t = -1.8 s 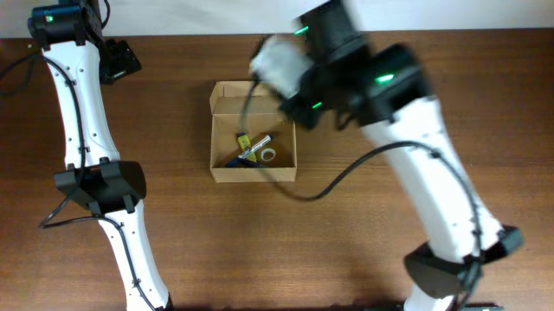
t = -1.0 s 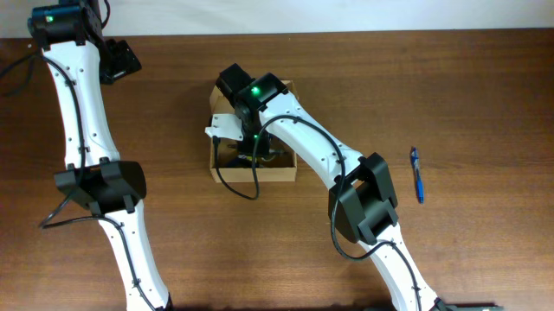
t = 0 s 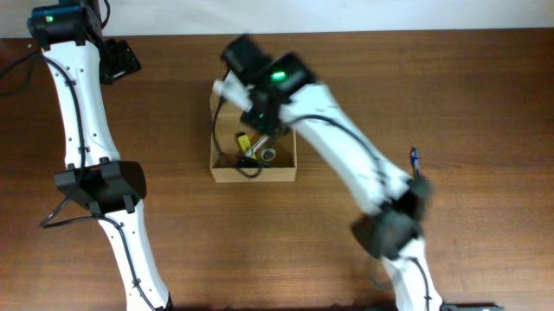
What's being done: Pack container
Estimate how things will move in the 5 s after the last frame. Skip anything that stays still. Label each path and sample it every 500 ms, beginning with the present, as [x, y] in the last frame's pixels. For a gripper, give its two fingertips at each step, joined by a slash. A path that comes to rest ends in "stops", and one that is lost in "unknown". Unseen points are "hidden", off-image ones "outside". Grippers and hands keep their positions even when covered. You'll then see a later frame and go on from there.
blue pen: [417, 175] [417, 175] [417, 175] [417, 175] [408, 157] [337, 133] [283, 139] [265, 161] [251, 157] [243, 155] [245, 155]
robot's right gripper: [264, 114]/[274, 100] [427, 84]/[450, 83] [411, 149]/[431, 149] [410, 159]/[421, 159] [412, 158]/[413, 158] [307, 84]/[307, 84] [253, 151]/[253, 151] [241, 162]/[241, 162] [240, 158]/[247, 139] [312, 63]/[340, 47] [410, 70]/[410, 70]

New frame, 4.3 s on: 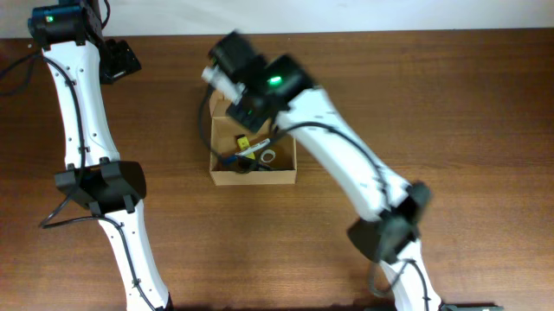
cardboard box: [254, 134] [254, 134] [254, 134] [254, 134] [254, 134] [254, 131] [249, 118] [247, 115] [246, 126] [244, 144] [245, 144]
robot's left gripper: [88, 94]/[129, 73] [88, 94]/[129, 73] [108, 79]/[120, 72] [167, 82]/[167, 82] [198, 101]/[198, 101] [223, 108]/[223, 108] [229, 88]/[229, 88] [226, 59]/[226, 59] [227, 59]/[227, 59] [226, 74]/[226, 74] [219, 81]/[219, 81]
robot's right gripper: [249, 109]/[266, 88] [391, 59]/[397, 59] [390, 85]/[390, 85] [342, 106]/[342, 106] [313, 125]/[313, 125] [302, 117]/[302, 117] [292, 90]/[292, 90] [287, 70]/[287, 70] [281, 87]/[281, 87] [276, 97]/[276, 97] [282, 122]/[282, 122]

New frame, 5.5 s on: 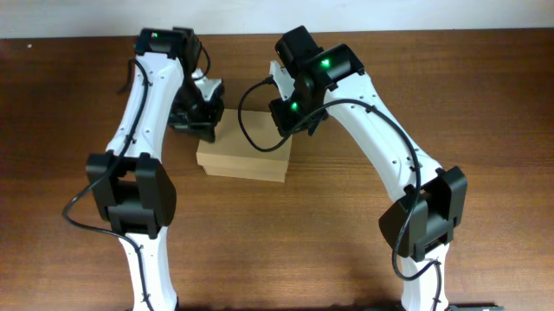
robot's left gripper: [214, 140]/[214, 140] [216, 144]/[216, 144] [216, 143]/[216, 143] [174, 73]/[174, 73] [108, 40]/[110, 40] [121, 120]/[122, 120] [104, 160]/[164, 164] stops
robot's right gripper: [283, 130]/[283, 130] [287, 147]/[287, 147] [289, 149]/[289, 149] [357, 73]/[357, 73] [427, 49]/[427, 49] [523, 199]/[523, 199] [440, 208]/[505, 208] [438, 209]/[503, 209] [466, 178]/[532, 191] [440, 188]/[490, 205] [421, 190]/[466, 204]

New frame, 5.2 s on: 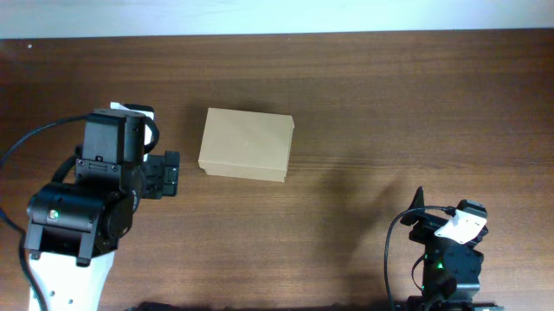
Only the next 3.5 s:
robot's left gripper: [105, 160]/[164, 164] [105, 160]/[164, 164] [82, 159]/[146, 149] [115, 190]/[166, 179] [116, 203]/[163, 189] stops

